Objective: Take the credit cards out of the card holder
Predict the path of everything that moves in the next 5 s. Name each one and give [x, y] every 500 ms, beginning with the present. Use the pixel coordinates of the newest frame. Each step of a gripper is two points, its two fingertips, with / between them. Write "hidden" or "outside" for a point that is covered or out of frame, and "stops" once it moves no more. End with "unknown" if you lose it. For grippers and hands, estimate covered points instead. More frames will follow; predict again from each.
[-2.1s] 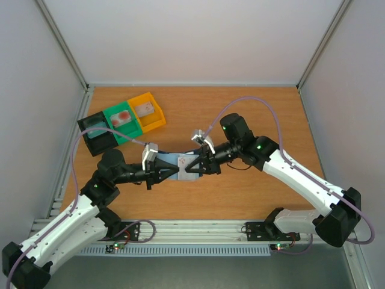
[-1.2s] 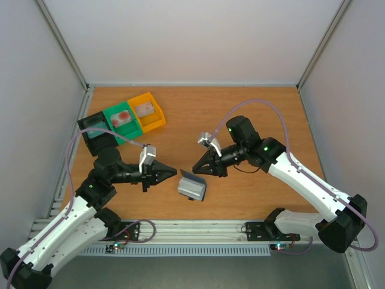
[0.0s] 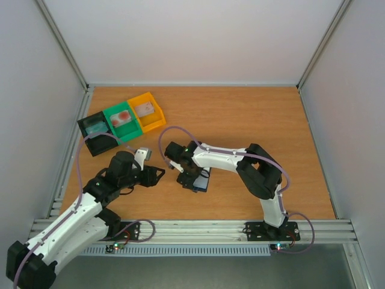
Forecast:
blue card holder: [197, 178] [197, 179] [190, 168] [183, 158] [180, 155] [180, 157] [180, 161] [179, 163] [177, 163] [177, 161] [180, 158]
robot's left gripper: [153, 168]/[164, 171] [156, 167]/[166, 170] [163, 168]/[176, 172] [171, 159]/[179, 168] [175, 161]/[175, 162] [174, 165]/[174, 166] [174, 166]/[174, 167] [174, 166]/[174, 167] [174, 165]/[174, 166] [173, 165]/[174, 166] [173, 163]/[175, 176]
robot's right gripper: [190, 186]/[193, 171] [191, 178]/[192, 174] [187, 157]/[187, 157] [183, 150]/[184, 150] [183, 159]/[187, 146] [205, 160]/[212, 141] [203, 168]/[208, 145] [201, 170]/[206, 146] [180, 176]/[187, 150] [189, 159]/[196, 147] [196, 154]/[196, 154]

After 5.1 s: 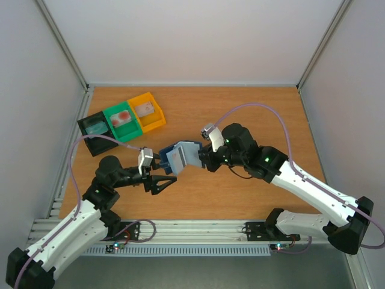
blue card holder: [181, 157] [180, 159] [181, 160] [182, 161] [184, 163] [182, 165] [178, 165] [177, 163] [174, 162] [177, 163] [180, 163]
white credit card with black stripe: [177, 161] [175, 163] [176, 164] [177, 165] [180, 165] [184, 165] [188, 164] [185, 162] [182, 160] [186, 161] [190, 161]
robot's left gripper: [172, 160]/[176, 178] [173, 164]/[174, 173] [173, 160]/[175, 169] [174, 163]/[175, 172] [174, 164]/[175, 172] [173, 162]/[174, 167] [170, 158]/[174, 167] [170, 158]/[175, 169] [169, 161]/[170, 162] [171, 163]/[172, 164] [162, 156]/[170, 162]
robot's right gripper: [195, 154]/[195, 154] [195, 153]/[195, 153] [192, 156]/[192, 156] [193, 158]/[193, 158] [195, 159]/[195, 159] [194, 161]/[194, 161] [188, 163]/[188, 163] [188, 160]/[188, 160] [197, 161]/[202, 150] [189, 165]/[193, 150] [192, 161]/[192, 161]

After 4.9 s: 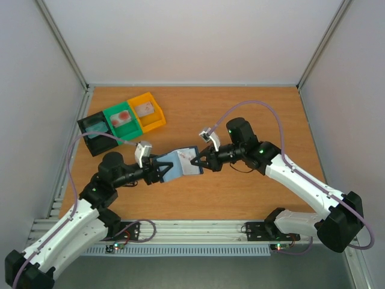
blue card holder: [179, 164] [186, 153] [173, 157] [172, 161] [172, 160] [173, 157] [172, 156] [168, 153] [167, 152] [171, 155] [173, 160]
white credit card with black stripe: [189, 162] [194, 153] [182, 157] [181, 161] [182, 161] [182, 157] [182, 155] [177, 152] [177, 152] [180, 156] [181, 159]
robot's left gripper: [166, 158]/[172, 164] [165, 155]/[171, 162] [172, 160]/[175, 166] [172, 161]/[174, 169] [174, 160]/[176, 168] [174, 158]/[177, 165] [173, 159]/[174, 159] [169, 156]/[169, 156] [169, 153]/[172, 160] [172, 158]/[172, 169] [181, 162]/[180, 174]
robot's right gripper: [192, 162]/[192, 162] [196, 154]/[196, 154] [182, 159]/[182, 159] [183, 163]/[183, 163] [182, 163]/[182, 163] [183, 159]/[183, 159] [184, 156]/[184, 156] [179, 154]/[179, 154] [177, 153]/[177, 153] [183, 158]/[183, 158] [181, 161]/[181, 161]

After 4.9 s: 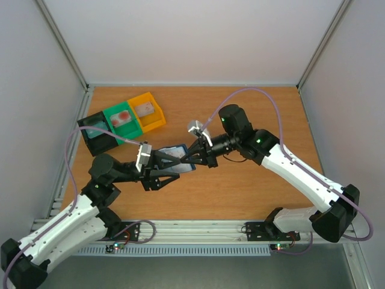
blue card holder: [173, 160] [174, 158] [180, 162] [180, 166] [171, 163] [166, 165] [166, 166] [167, 165] [172, 165] [174, 165] [175, 165]
white credit card with black stripe: [181, 160] [184, 158] [191, 163] [192, 166] [180, 159] [175, 159] [174, 160] [176, 160] [181, 161] [184, 163] [186, 166]
robot's left gripper: [180, 160]/[179, 174] [174, 158]/[174, 171] [162, 145]/[171, 164] [170, 156]/[172, 171] [166, 161]/[166, 162] [159, 166]/[160, 167] [161, 164]/[162, 165] [162, 165]/[163, 165] [166, 166]/[167, 167] stops
robot's right gripper: [181, 161]/[181, 161] [185, 159]/[185, 159] [194, 163]/[194, 163] [195, 169]/[195, 169] [196, 140]/[201, 131] [175, 161]/[182, 152] [167, 163]/[174, 154] [173, 158]/[180, 150] [183, 165]/[187, 155] [185, 165]/[189, 154] [186, 163]/[188, 157]

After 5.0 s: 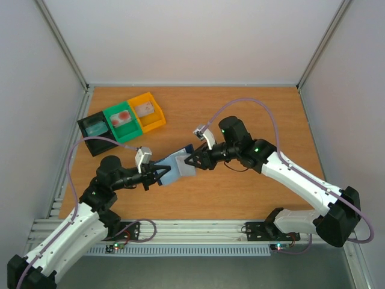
blue card holder: [175, 165] [175, 165] [174, 165] [174, 167] [175, 167] [175, 168] [175, 169] [179, 167] [183, 165] stops
white credit card with black stripe: [186, 166] [179, 168] [171, 170] [171, 173] [171, 175] [171, 177] [170, 177] [176, 173] [182, 169] stops
robot's left gripper: [169, 166]/[170, 167] [169, 165]/[169, 166] [168, 165]/[169, 165] [170, 166]/[171, 167] [171, 170]/[171, 171] [171, 171]/[171, 172] [172, 170]/[172, 171] [171, 165]/[172, 175] [173, 170]/[174, 174] stops
robot's right gripper: [186, 163]/[187, 157] [181, 170]/[182, 164] [193, 161]/[197, 154] [175, 181]/[176, 173] [180, 176]/[180, 168] [177, 175]/[177, 175] [172, 180]/[172, 177] [183, 170]/[183, 170] [183, 169]/[183, 169] [185, 171]/[185, 167] [189, 168]/[188, 166]

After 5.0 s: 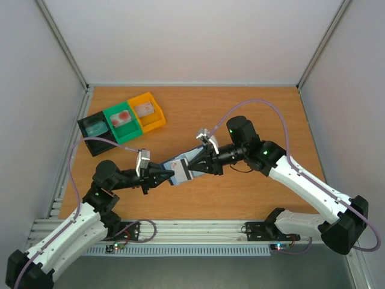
blue card holder: [185, 165] [185, 165] [186, 167] [186, 167] [188, 167] [183, 177] [180, 181] stops
white credit card with black stripe: [181, 170] [181, 170] [185, 172] [186, 172] [203, 163] [203, 164] [200, 161] [196, 157] [192, 154] [190, 152] [189, 153]
robot's left gripper: [173, 170]/[174, 172] [173, 171]/[174, 172] [174, 171]/[174, 173] [174, 171]/[174, 173] [175, 170]/[176, 171] [172, 175]/[173, 175] [157, 160]/[172, 164] [171, 144]/[173, 163] [184, 151]/[184, 158] [186, 153]/[186, 153] [185, 155]/[185, 156]
robot's right gripper: [189, 168]/[188, 166] [186, 167]/[186, 167] [192, 169]/[192, 168] [193, 168]/[193, 168] [210, 161]/[210, 161] [211, 162]/[211, 162] [207, 161]/[207, 161] [200, 151]/[200, 151] stops

